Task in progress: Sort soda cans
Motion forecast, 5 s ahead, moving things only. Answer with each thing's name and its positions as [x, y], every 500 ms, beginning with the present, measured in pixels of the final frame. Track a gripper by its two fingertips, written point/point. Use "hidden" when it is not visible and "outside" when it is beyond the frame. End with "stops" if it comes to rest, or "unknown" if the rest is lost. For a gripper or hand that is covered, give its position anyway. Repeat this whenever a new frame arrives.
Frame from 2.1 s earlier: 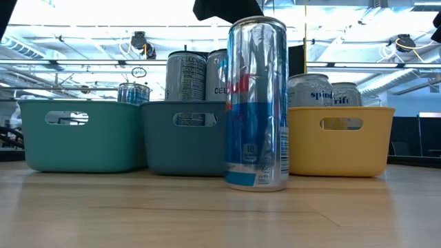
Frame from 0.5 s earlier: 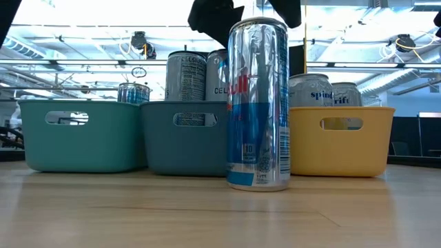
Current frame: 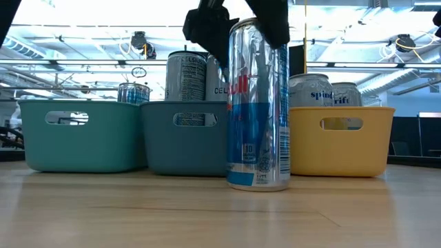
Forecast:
silver and blue Red Bull can: [258, 105] [256, 105] [276, 96] [267, 54] [131, 19] [105, 53] [102, 104] [108, 121] [110, 123] stops
robot's left gripper: [243, 73]/[282, 40] [243, 75]/[270, 50] [257, 69]/[287, 40] [251, 34]/outside outside [105, 29]/[118, 21] [93, 87]/[107, 81] [107, 100]/[120, 97] [108, 100]/[121, 97] [105, 101]/[121, 97] [109, 83]/[117, 75]
robot's right gripper: outside outside outside outside outside outside/[422, 39] outside/[390, 45] outside/[371, 42] outside/[358, 44] outside/[354, 37] outside/[324, 36]

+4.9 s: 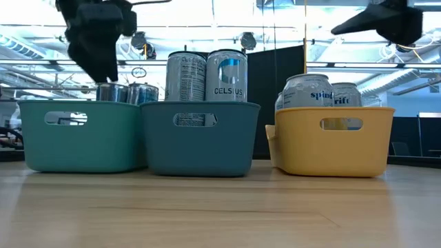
robot's left gripper: [107, 89]/[116, 82] [119, 68]/[126, 62] [132, 64]/[144, 58] [137, 66]/[152, 60] stops
robot's right gripper: outside/[331, 31] [293, 29]/[309, 53] [306, 72]/[323, 84] [319, 93]/[334, 99] [325, 103]/[337, 106] [330, 114]/[341, 117] [327, 108]/[338, 112] [326, 114]/[337, 118] [331, 118]/[341, 121] [335, 118]/[344, 120] [354, 81]/[366, 85]

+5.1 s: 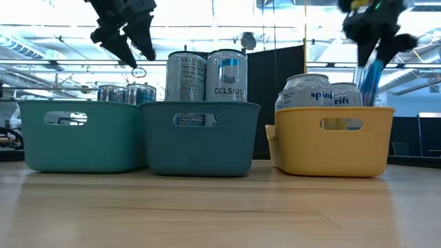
silver and blue Red Bull can: [366, 84] [340, 32] [292, 5] [336, 1] [316, 21] [295, 91] [293, 105] [295, 103] [302, 102] stops
robot's right gripper: [361, 70]/[374, 75] [347, 9]/[358, 26] outside outside outside/[332, 2] [299, 31]/[309, 54] [290, 41]/[307, 64] [295, 34]/[315, 62] [293, 19]/[321, 57] outside/[339, 5] outside

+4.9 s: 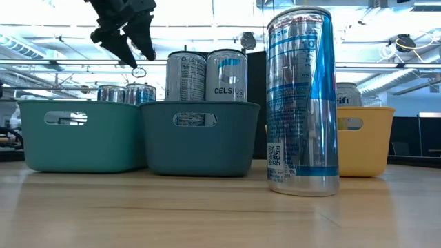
silver and blue Red Bull can: [302, 102] [302, 102] [302, 102] [302, 102] [302, 102] [302, 102] [302, 102] [302, 102] [302, 102] [301, 103] [304, 75]
robot's left gripper: [136, 67]/[153, 60] [150, 60]/[168, 48] [196, 42]/[211, 19] outside outside [312, 5]/outside [298, 25]/outside [290, 43]/outside [289, 64]/[333, 26] [289, 69]/[329, 38] [299, 62]/[333, 34]
robot's right gripper: outside/[404, 1] outside outside outside/[427, 78] outside/[432, 98] outside/[437, 94] stops

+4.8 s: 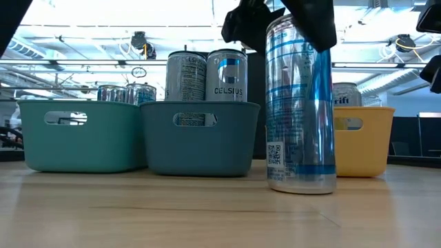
silver and blue Red Bull can: [300, 103] [311, 33] [224, 6] [195, 1] [174, 7] [146, 28] [136, 72] [137, 117] [136, 120] stops
robot's left gripper: [293, 69]/[327, 43] [300, 21]/outside outside outside outside [140, 7]/outside [129, 51]/[154, 46] [130, 90]/[156, 89] [137, 94]/[164, 92] [130, 92]/[162, 91] [122, 52]/[148, 42]
robot's right gripper: outside/[436, 91] outside/[436, 91] outside/[436, 92] outside/[436, 92] outside/[436, 92] outside/[436, 91] outside/[423, 88] outside/[425, 88] outside/[426, 88] [440, 52]/[423, 88] [397, 37]/[393, 72]

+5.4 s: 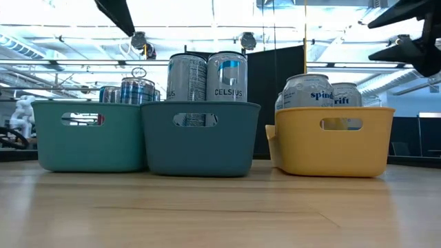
robot's left gripper: [132, 36]/[134, 32] [163, 44]/[168, 36] [180, 59]/[188, 49] [180, 65]/[189, 56] [176, 68]/[187, 59] [176, 68]/[187, 59] [176, 68]/[187, 59] [176, 68]/[187, 59] [176, 68]/[187, 58] [176, 68]/[187, 58] [159, 74]/[170, 65]
robot's right gripper: [368, 27]/[369, 56] [342, 24]/[351, 45] [315, 62]/[329, 75] [290, 72]/[302, 82] [294, 99]/[307, 102] [294, 102]/[307, 106] [290, 101]/[308, 105] [296, 118]/[315, 121] [304, 129]/[321, 131] [310, 119]/[320, 121] [286, 49]/[294, 59]

